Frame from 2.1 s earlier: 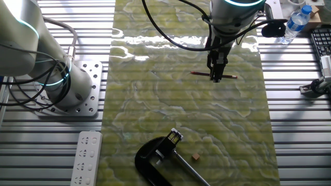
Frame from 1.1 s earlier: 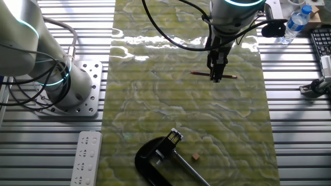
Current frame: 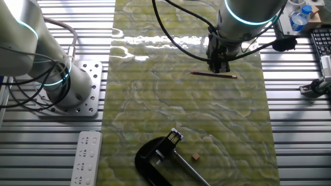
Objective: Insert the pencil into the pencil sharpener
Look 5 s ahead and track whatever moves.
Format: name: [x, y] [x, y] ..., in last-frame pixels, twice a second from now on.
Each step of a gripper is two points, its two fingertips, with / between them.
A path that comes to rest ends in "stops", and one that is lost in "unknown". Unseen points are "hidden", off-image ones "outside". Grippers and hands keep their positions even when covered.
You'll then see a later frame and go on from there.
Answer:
gripper: [211, 63]/[211, 67] [218, 63]/[218, 63] [221, 66]/[221, 69] [221, 65]/[221, 74] [219, 67]/[219, 76] [218, 68]/[218, 77] [217, 70]/[218, 75] [220, 68]/[220, 73] [220, 66]/[220, 76] [219, 67]/[220, 76] [219, 70]/[219, 75]

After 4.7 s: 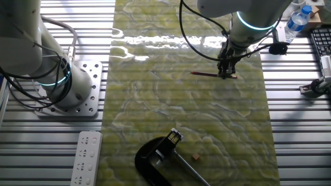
gripper: [219, 67]/[220, 76] [219, 70]/[219, 75] [218, 72]/[218, 76] [217, 72]/[217, 77] [217, 73]/[217, 77] [217, 75]/[217, 75] [217, 74]/[217, 76] stops

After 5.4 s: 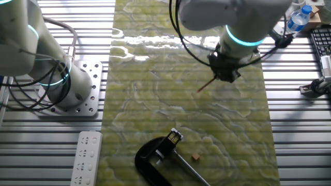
red pencil: [217, 76] [211, 90] [208, 94] [205, 99] [202, 103] [199, 107] [196, 110] [194, 112] [192, 114] [190, 116] [188, 118]
gripper: [216, 79]/[217, 80] [211, 89]/[212, 90] [208, 94]/[209, 95] [205, 99]/[206, 100] [201, 104]/[202, 105] [199, 107]/[200, 107] [197, 109]/[198, 110] [195, 110]/[196, 111] [192, 113]/[194, 114] [190, 115]/[191, 116] [187, 117]/[188, 118]

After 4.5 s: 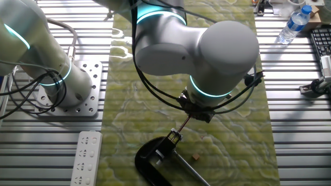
red pencil: [190, 116] [188, 118] [187, 119] [187, 119] [187, 119] [186, 119] [186, 119] [186, 119] [186, 119] [185, 120] [183, 120]
gripper: [190, 115]/[191, 116] [187, 117]/[188, 118] [188, 117]/[189, 118] [188, 117]/[189, 118] [188, 117]/[189, 118] [187, 117]/[188, 118] [187, 118]/[188, 119] [187, 117]/[188, 118] [187, 117]/[188, 118] [185, 118]/[186, 119] [183, 118]/[185, 119]

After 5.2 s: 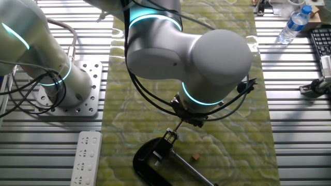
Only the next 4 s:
gripper: [183, 119]/[184, 119] [180, 121]/[182, 122] [179, 121]/[180, 122] [178, 121]/[180, 122] [176, 120]/[181, 123] [178, 116]/[187, 124] [195, 98]/[199, 103] [207, 73]/[207, 73] [211, 56]/[211, 56]

